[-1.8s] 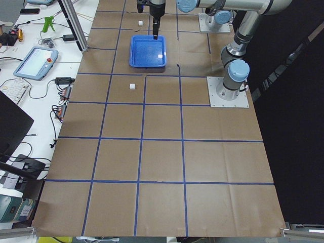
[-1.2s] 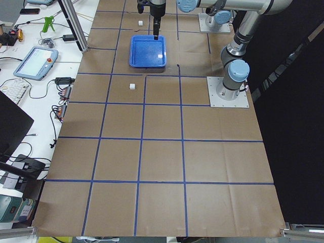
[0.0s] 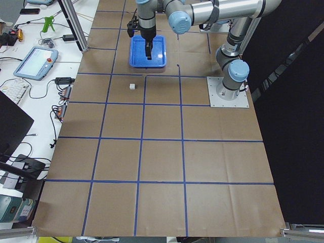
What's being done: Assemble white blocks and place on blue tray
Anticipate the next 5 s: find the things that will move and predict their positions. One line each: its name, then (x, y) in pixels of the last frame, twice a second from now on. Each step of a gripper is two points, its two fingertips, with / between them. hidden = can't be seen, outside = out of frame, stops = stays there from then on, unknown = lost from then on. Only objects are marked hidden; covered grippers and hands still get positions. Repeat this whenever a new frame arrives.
small white block: (132, 87) (132, 87) (132, 87) (132, 87) (132, 87) (132, 87) (132, 87) (132, 88) (133, 83) (137, 67) (144, 58)
robot's left gripper: (149, 60)/(151, 49) (141, 75)/(142, 63) (142, 81)/(143, 71) (142, 87)/(143, 76) (134, 94)/(136, 84) (130, 94)/(132, 84) (129, 94)/(131, 84) (130, 92)/(131, 87) (129, 87)/(130, 84) (135, 68)/(138, 65) (143, 55)/(148, 54)
robot's right gripper: outside outside outside outside outside outside outside outside outside (145, 6)/(135, 6) (146, 17)/(136, 16)

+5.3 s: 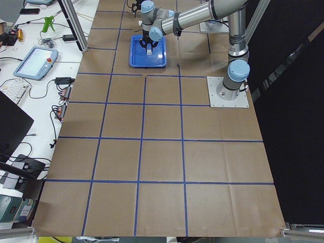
small white block: (140, 23) (140, 23) (140, 23) (141, 23) (141, 23) (140, 21) (141, 21) (144, 22) (147, 23) (149, 29) (150, 37)
robot's left gripper: (147, 52)/(152, 52) (150, 54)/(154, 54) (151, 53)/(155, 54) (149, 53)/(155, 53) (145, 47)/(157, 47) (146, 43)/(158, 41) (147, 41)/(157, 36) (148, 40)/(153, 32) (151, 41)/(151, 32) stops
robot's right gripper: (146, 21)/(136, 19) (146, 23)/(136, 22) (147, 23)/(137, 22) (146, 24)/(138, 23) (144, 25)/(139, 24) (143, 24)/(139, 23) (141, 20)/(137, 19) (144, 16)/(140, 15) (150, 22)/(146, 22) (152, 33)/(148, 32) (153, 43)/(148, 42)

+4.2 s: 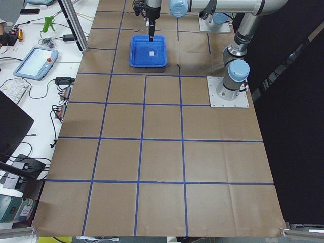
small white block: (148, 23) (149, 31) (150, 40) (151, 46) (151, 49) (152, 51) stops
robot's right gripper: (151, 25)/(147, 25) (153, 36)/(148, 36) (153, 45)/(149, 44) (153, 48)/(149, 47) (153, 50)/(149, 49) (154, 52)/(150, 51) (154, 52)/(150, 52) (155, 52)/(150, 52) (156, 52)/(149, 51) (155, 48)/(144, 46) (156, 36)/(145, 34)

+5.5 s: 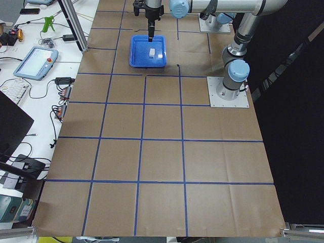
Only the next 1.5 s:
robot's right gripper: (159, 21)/(150, 18) (159, 7)/(155, 2) outside outside

